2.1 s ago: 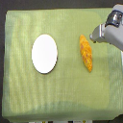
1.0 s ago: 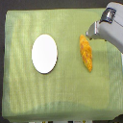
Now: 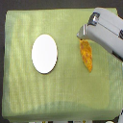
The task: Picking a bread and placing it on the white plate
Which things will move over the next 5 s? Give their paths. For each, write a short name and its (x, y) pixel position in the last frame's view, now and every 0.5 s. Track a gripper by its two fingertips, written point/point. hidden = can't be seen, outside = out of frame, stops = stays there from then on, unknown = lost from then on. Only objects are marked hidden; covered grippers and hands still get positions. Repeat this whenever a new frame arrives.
golden bread loaf: (86, 53) (86, 53) (86, 53) (86, 53) (86, 53) (87, 52) (88, 51) (88, 48) (84, 43) (68, 40) (51, 40)
grey robot gripper: (81, 40)/(95, 41) (79, 42)/(92, 43) (78, 45)/(91, 46) (78, 46)/(90, 47) (80, 46)/(90, 47) (81, 46)/(90, 46) (83, 44)/(90, 45) (83, 41)/(91, 41) (79, 35)/(87, 36) (64, 33)/(71, 33) (47, 33)/(54, 33)

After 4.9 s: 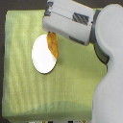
golden bread loaf: (52, 39) (47, 43) (44, 47) (43, 49) (44, 49) (45, 49) stops
grey robot gripper: (48, 32)/(55, 32) (43, 36)/(49, 36) (40, 40)/(47, 41) (38, 42)/(47, 43) (36, 42)/(48, 43) (36, 43)/(49, 44) (37, 37)/(51, 38) (49, 30)/(64, 32) (62, 33)/(78, 34) (78, 40)/(94, 41) (90, 44)/(107, 46)

